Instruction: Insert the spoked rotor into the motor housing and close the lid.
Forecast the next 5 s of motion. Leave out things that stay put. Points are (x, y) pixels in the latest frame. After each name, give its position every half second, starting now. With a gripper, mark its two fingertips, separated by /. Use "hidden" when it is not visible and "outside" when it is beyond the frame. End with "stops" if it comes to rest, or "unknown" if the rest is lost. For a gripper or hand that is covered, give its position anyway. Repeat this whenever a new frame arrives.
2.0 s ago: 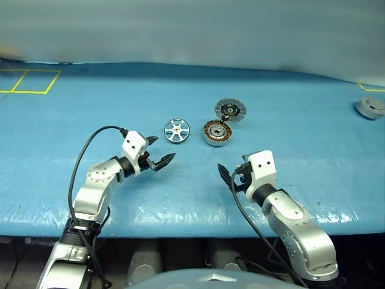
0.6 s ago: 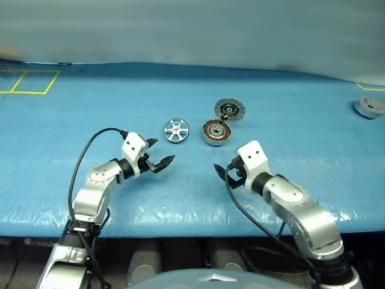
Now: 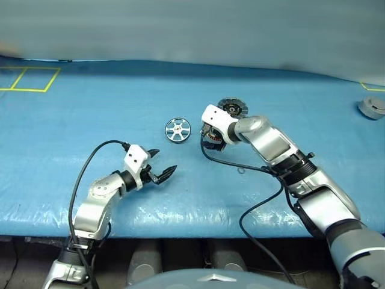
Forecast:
motor housing with copper coils: (217, 133) (217, 133) (217, 133) (211, 144) (202, 159) (190, 167) stops
round gray motor lid: (232, 110) (232, 110) (232, 110) (228, 122) (216, 142) (201, 147) (188, 141) stops
small metal ring washer: (241, 170) (241, 170) (241, 170) (238, 171) hidden hidden hidden hidden hidden (239, 174) (198, 164)
left gripper: (159, 150)/(177, 166) (159, 150)/(177, 166) (160, 148)/(177, 163) (156, 152)/(173, 168) (152, 156)/(171, 174) (149, 158)/(168, 175) (151, 156)/(170, 173) (156, 160)/(173, 178) (157, 160)/(174, 179) (153, 161)/(171, 179) (153, 160)/(171, 178)
right gripper: (202, 144)/(212, 123) (208, 146)/(217, 124) (210, 150)/(218, 128) (203, 158)/(212, 137) (193, 172)/(202, 151) (181, 183)/(189, 157) (173, 186)/(182, 155) (218, 167)/(240, 156) (224, 167)/(246, 164) (236, 173)/(246, 171) (197, 164)/(203, 159)

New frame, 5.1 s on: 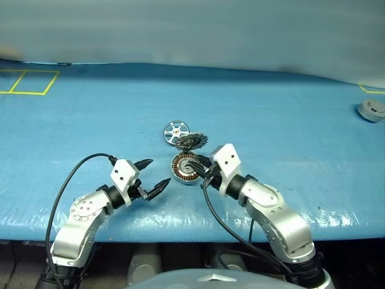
right gripper: (188, 162)/(194, 156) (179, 168)/(186, 161) (180, 166)/(186, 159) (176, 166)/(184, 159) (179, 169)/(185, 161) (179, 166)/(182, 160) (179, 167)/(183, 160) (182, 167)/(185, 162) (180, 167)/(183, 163) (179, 167)/(181, 164) (178, 168)/(180, 165)

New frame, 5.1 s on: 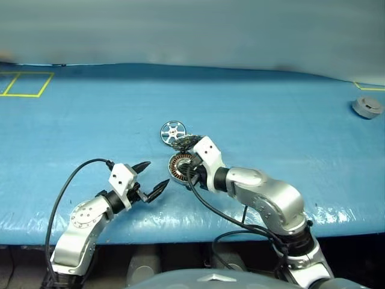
left gripper: (150, 162)/(169, 179) (135, 143)/(151, 157) (150, 121)/(159, 138) (163, 113)/(170, 135) (168, 114)/(173, 135) (170, 117)/(176, 140) (171, 119)/(177, 142) (171, 121)/(175, 140) (171, 123)/(174, 136) (174, 126)/(177, 140) (174, 128)/(175, 133)
right gripper: (178, 169)/(180, 166) (189, 178)/(191, 175) (190, 175)/(192, 172) (190, 175)/(192, 173) (191, 175)/(192, 173) (191, 174)/(193, 172) stops

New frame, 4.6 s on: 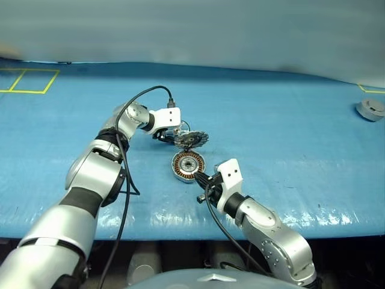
silver spoked rotor: (177, 132) (179, 132) (178, 132) (178, 132) (178, 132) (177, 132) (176, 133) (163, 143) (155, 167) (162, 175) (174, 169)
left gripper: (174, 126)/(177, 141) (174, 129)/(174, 131) (156, 139)/(157, 142) (157, 124)/(161, 132) (166, 121)/(171, 130) (169, 128)/(174, 136) (167, 132)/(169, 136) (154, 143)/(155, 146) (145, 167)/(146, 170) (151, 174)/(152, 178) (163, 167)/(164, 170)
right gripper: (194, 174)/(196, 172) (194, 173)/(196, 172) (191, 170)/(193, 169) (187, 170)/(189, 168) (187, 172)/(189, 170) (188, 172)/(190, 170) (187, 173)/(189, 171) (186, 172)/(187, 171) (189, 177)/(191, 175) (194, 180)/(196, 178) (198, 180)/(199, 178)

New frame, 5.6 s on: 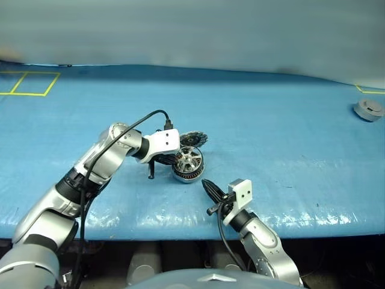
silver spoked rotor: (188, 161) (188, 163) (186, 164) (186, 166) stops
left gripper: (177, 158)/(177, 161) (178, 161)/(178, 164) (175, 161)/(175, 164) (182, 154)/(183, 165) (176, 163)/(178, 170) (170, 175)/(171, 177) (172, 180)/(174, 181) (175, 183)/(176, 184) stops
right gripper: (202, 181)/(203, 179) (202, 181)/(203, 179) (201, 181)/(202, 179) (202, 181)/(204, 180) (196, 172)/(198, 170) (187, 164)/(189, 162) (186, 162)/(188, 159) (189, 159)/(191, 157) (191, 149)/(193, 147) (194, 139)/(195, 136) (193, 141)/(194, 138)

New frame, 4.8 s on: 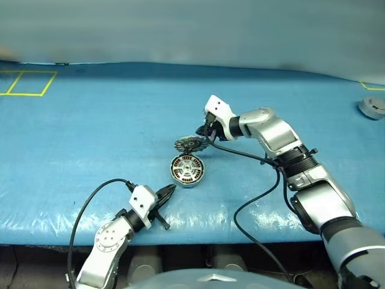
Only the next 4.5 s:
round gray motor lid: (191, 144) (187, 159) (186, 166) (185, 166) (186, 166) (184, 166) stops
left gripper: (174, 184)/(176, 186) (172, 186)/(173, 188) (169, 185)/(171, 187) (167, 182)/(169, 183) stops
right gripper: (196, 132)/(197, 130) (184, 158)/(185, 155) (180, 165)/(186, 157) (176, 168)/(189, 151) (175, 170)/(189, 153) (174, 169)/(187, 154) stops

